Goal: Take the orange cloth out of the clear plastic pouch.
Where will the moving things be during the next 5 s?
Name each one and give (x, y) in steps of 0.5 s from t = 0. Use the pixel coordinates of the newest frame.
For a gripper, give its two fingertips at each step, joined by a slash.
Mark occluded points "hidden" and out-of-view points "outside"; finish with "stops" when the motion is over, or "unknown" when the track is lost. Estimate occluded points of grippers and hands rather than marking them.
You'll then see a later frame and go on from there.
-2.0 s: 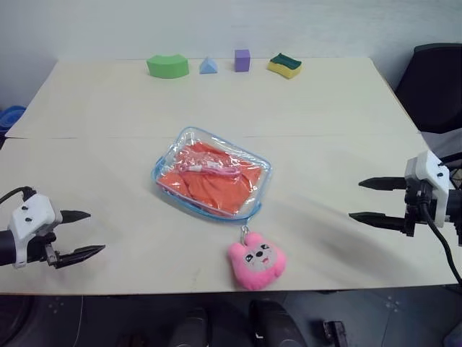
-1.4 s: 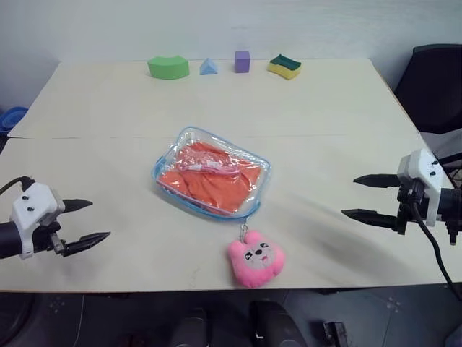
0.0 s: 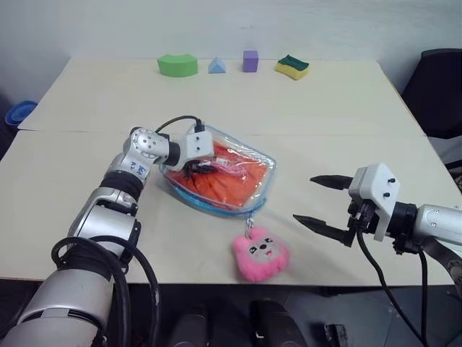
clear plastic pouch with blue trim: (219, 172) (213, 171) (222, 171) (222, 171) (223, 170) (226, 169) (229, 181) (227, 181) (226, 181) stops
orange cloth: (217, 176) (212, 174) (219, 173) (220, 173) (220, 172) (223, 171) (227, 182) stops
pink cable in clear wrapper: (216, 166) (148, 147) (71, 183) hidden hidden (69, 186) stops
pink plush keychain: (261, 254) (257, 254) (262, 255) (261, 255) (261, 254) (261, 253) (261, 250) (261, 250) (261, 250) (260, 250) (255, 247)
left gripper: (214, 164)/(217, 170) (147, 150)/(150, 154) (73, 188)/(77, 191) (114, 180)/(115, 187) (155, 171)/(153, 183) (183, 182)/(183, 187) (193, 204)/(193, 208) (182, 193)/(187, 215) (241, 231)/(234, 256) (250, 239)/(247, 256) (240, 239)/(238, 244)
right gripper: (310, 179)/(292, 215) (284, 185)/(276, 226) (270, 189)/(269, 230) (275, 190)/(270, 230) (280, 191)/(272, 230) (285, 193)/(274, 231) (292, 193)/(281, 231) (296, 192)/(287, 230) (292, 198)/(292, 236) (271, 190)/(273, 226) (264, 200)/(267, 212)

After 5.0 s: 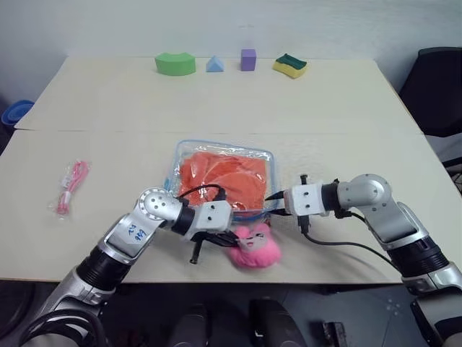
clear plastic pouch with blue trim: (223, 181) (224, 180) (224, 179) (224, 179) (224, 176) (225, 174) (224, 173) (230, 174) (230, 174) (232, 174) (239, 178)
orange cloth: (223, 182) (224, 181) (224, 179) (224, 179) (224, 178) (225, 176) (225, 176) (229, 176) (229, 176) (230, 176) (235, 179)
pink plush keychain: (255, 247) (250, 242) (248, 237) (248, 237) (229, 233) (187, 221) (140, 200) (155, 200) stops
left gripper: (240, 239)/(238, 244) (237, 235)/(236, 239) (235, 231)/(234, 235) (235, 230)/(234, 234) (216, 230)/(215, 233) (174, 222)/(174, 226) (128, 202)/(131, 207) (113, 171)/(123, 189) (196, 186)/(191, 205) (204, 190)/(204, 194) (220, 184)/(221, 187)
right gripper: (264, 200)/(267, 212) (266, 205)/(269, 207) (265, 198)/(267, 214) (271, 200)/(273, 205) (273, 198)/(275, 201) (277, 193)/(278, 199) (279, 190)/(282, 205) (288, 192)/(287, 231) (284, 196)/(278, 234) (285, 200)/(278, 237) (278, 205)/(273, 236)

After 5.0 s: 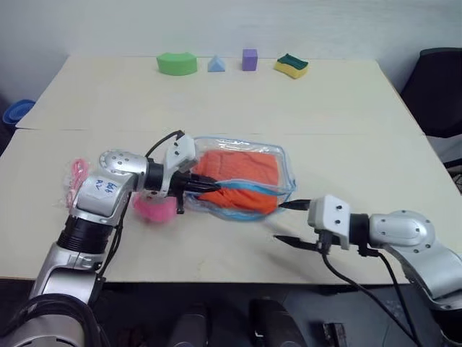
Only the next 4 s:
clear plastic pouch with blue trim: (239, 178) (248, 173) (255, 173) (257, 173) (259, 171) (263, 171) (264, 176) (245, 171) (245, 186)
orange cloth: (235, 179) (247, 176) (252, 175) (254, 174) (258, 170) (262, 173) (276, 198) (323, 225) (333, 189)
pink plush keychain: (156, 202) (170, 202) (177, 202) (180, 202) (184, 201) (191, 199) (201, 203) (183, 211) (174, 218)
left gripper: (220, 184)/(221, 187) (237, 183)/(238, 186) (246, 178)/(247, 181) (249, 177)/(250, 180) (249, 176)/(250, 179) (259, 170)/(260, 173) (264, 172)/(265, 175) (234, 180)/(235, 183) (225, 203)/(226, 206)
right gripper: (278, 205)/(273, 236) (261, 191)/(255, 208) (260, 185)/(252, 202) (249, 185)/(243, 202) (252, 179)/(248, 185) (258, 188)/(256, 192) (275, 213)/(274, 216) (334, 235)/(333, 238) (336, 202)/(334, 205)

